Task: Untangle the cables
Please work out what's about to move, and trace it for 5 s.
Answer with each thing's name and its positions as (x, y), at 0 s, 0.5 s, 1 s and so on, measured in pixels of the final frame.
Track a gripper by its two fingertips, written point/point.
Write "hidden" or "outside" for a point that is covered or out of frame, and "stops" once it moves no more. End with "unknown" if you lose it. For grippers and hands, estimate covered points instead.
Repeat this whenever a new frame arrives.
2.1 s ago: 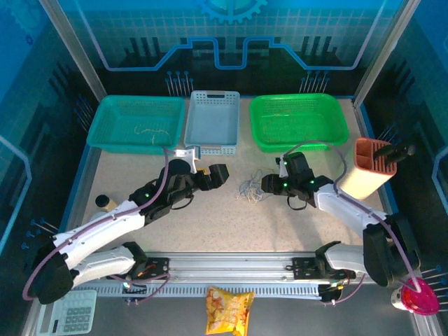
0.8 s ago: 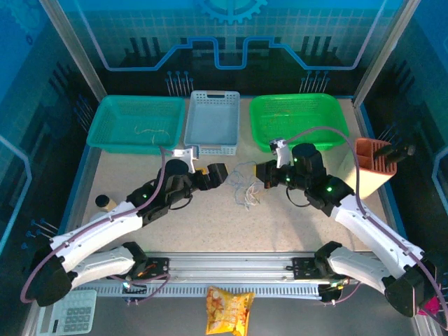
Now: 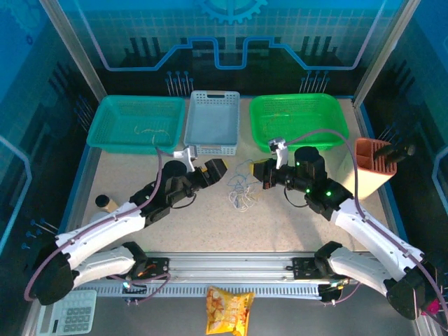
blue cable: (242, 178) (242, 178) (242, 178) (243, 179) (240, 182) (237, 180) (239, 177) (243, 174) (245, 158) (241, 145) (238, 137)
blue cable: (241, 182) (241, 182) (242, 183) (245, 181) (247, 186) (245, 192) (243, 196) (244, 199) (245, 195) (242, 184) (243, 189)
robot's left gripper: (213, 170)/(226, 163) (221, 174)/(234, 172) (229, 177)/(238, 177) (236, 174)/(237, 174) (231, 163)/(232, 163) (231, 148)/(232, 148) (237, 139)/(238, 139) (242, 134)/(242, 134) (242, 114)/(242, 114) (232, 91)/(232, 91) (226, 74)/(227, 74)
robot's right gripper: (251, 165)/(251, 165) (249, 165)/(249, 165) (249, 166)/(249, 166) (253, 164)/(253, 164) (263, 178)/(263, 178) (260, 185)/(268, 184) (259, 177)/(273, 171) (237, 175)/(251, 164) (240, 178)/(248, 174) (246, 188)/(253, 185) (252, 189)/(252, 189)

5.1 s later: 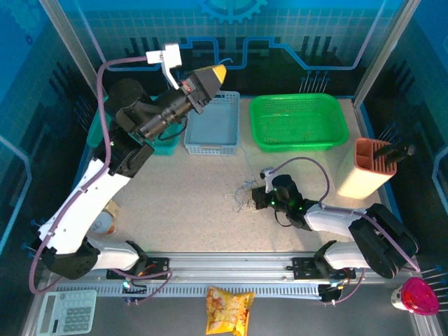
blue cable: (238, 135) (228, 129) (219, 112) (220, 111) (221, 109) (222, 95) (222, 81) (226, 85) (217, 116) (221, 130) (221, 132)
blue cable: (244, 190) (242, 188) (229, 186) (229, 186) (228, 186) (231, 187) (233, 189) (236, 188) (238, 188) (239, 186) (240, 180)
robot's left gripper: (223, 68)/(223, 68) (209, 40)/(210, 40) (205, 27)/(206, 27) (208, 26)/(208, 26) (209, 25)/(209, 25) (190, 3)/(190, 3) (209, 3)/(209, 3) (212, 14)/(213, 14) (210, 70)/(217, 69) (195, 76)/(217, 73) (190, 133)/(204, 124)
robot's right gripper: (253, 190)/(253, 190) (252, 194)/(258, 193) (253, 195)/(258, 194) (239, 186)/(253, 180) (228, 179)/(231, 178) (239, 186)/(239, 186) (241, 184)/(241, 184) (242, 180)/(242, 180) (244, 178)/(244, 178) (246, 176)/(246, 176) (245, 166)/(245, 166)

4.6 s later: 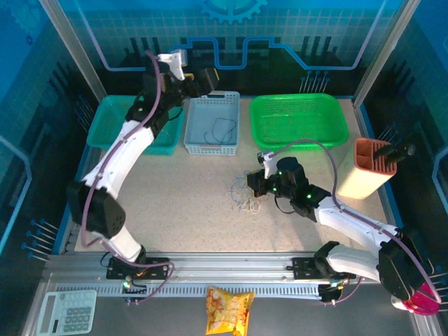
blue cable: (239, 186) (240, 178) (239, 173) (240, 168) (241, 165) (241, 164) (243, 156) (234, 138) (233, 113) (228, 90) (226, 94)
robot's left gripper: (193, 76)/(214, 73) (191, 145)/(203, 134) (204, 159)/(216, 150) (214, 172)/(227, 172) (227, 176)/(239, 177) (236, 172)/(245, 171) (234, 165)/(234, 165) (211, 107)/(211, 107) (224, 77)/(225, 77) (224, 51)/(224, 51) (222, 57)/(222, 57)
robot's right gripper: (247, 175)/(247, 175) (245, 164)/(245, 164) (245, 156)/(245, 156) (248, 146)/(248, 146) (248, 146)/(248, 146) (247, 146)/(247, 146) (260, 148)/(260, 148) (258, 164)/(258, 164) (249, 168)/(253, 168) (253, 170)/(267, 167) (267, 179)/(283, 176)

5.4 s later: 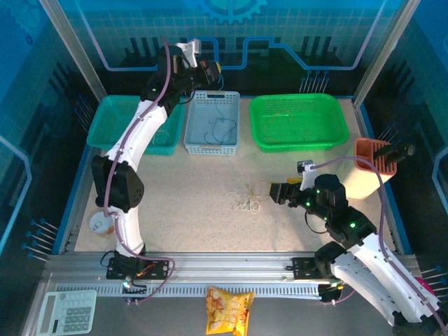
blue cable: (218, 111) (218, 123) (218, 128) stops
yellow cable: (257, 193) (257, 193) (257, 193) (257, 193) (257, 193) (257, 193) (257, 192) (252, 172) (251, 157) (247, 152) (245, 148)
robot's left gripper: (218, 67)/(219, 67) (208, 89)/(217, 86) (204, 90)/(222, 83) (208, 116)/(225, 111) (203, 150)/(219, 146) (201, 156)/(216, 152) (201, 157)/(217, 153) (205, 156)/(220, 155) (222, 160)/(236, 164) (230, 158)/(245, 164) (233, 163)/(248, 169)
robot's right gripper: (271, 183)/(287, 180) (272, 184)/(289, 181) (272, 177)/(290, 178) (268, 176)/(284, 182) (258, 180)/(270, 189) (254, 178)/(264, 188) (258, 178)/(258, 178) (254, 142)/(254, 142) (246, 137)/(246, 137) (243, 133)/(243, 133) (244, 128)/(244, 128)

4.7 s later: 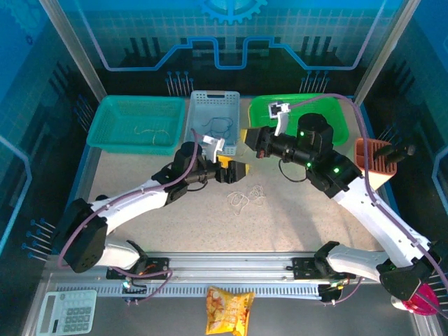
yellow cable: (245, 150) (244, 146) (246, 147) (247, 147) (248, 147) (248, 146) (249, 146) (255, 142) (261, 142) (265, 146) (265, 147)
robot's left gripper: (233, 160)/(248, 166) (234, 168)/(248, 174) (235, 171)/(248, 177) (223, 171)/(236, 176) (222, 165)/(233, 169) (229, 168)/(238, 171) (235, 168)/(242, 171) (240, 169)/(241, 170) (223, 182)/(223, 182) (202, 185)/(202, 185) (191, 184)/(192, 184)
robot's right gripper: (242, 132)/(242, 132) (244, 128)/(244, 128) (246, 127)/(246, 127) (249, 127)/(249, 127) (248, 128)/(248, 128) (248, 127)/(248, 127) (248, 126)/(248, 126) (250, 125)/(250, 125) (296, 106)/(296, 106) (315, 110)/(315, 110) (329, 112)/(329, 112)

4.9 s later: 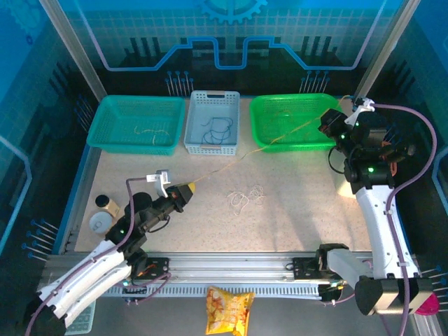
yellow cable: (266, 146) (263, 150) (260, 143) (282, 111) (301, 88) (309, 97) (316, 106) (312, 115) (300, 124) stops
robot's left gripper: (193, 184)/(193, 184) (185, 180)/(186, 180) (190, 175)/(190, 175) (193, 167)/(202, 166) (192, 167)/(203, 166) (189, 166)/(201, 166) (189, 167)/(201, 167) (188, 167)/(201, 166) (187, 164)/(202, 164) (187, 167)/(204, 164) (188, 176)/(207, 170)
robot's right gripper: (327, 112)/(327, 112) (331, 121)/(331, 121) (310, 103)/(310, 103) (296, 65)/(296, 65) (306, 30)/(306, 30) (293, 68)/(293, 68) (332, 63)/(332, 63) (315, 74)/(315, 74) (295, 97)/(311, 102) (292, 91)/(309, 98) (258, 166)/(275, 167)

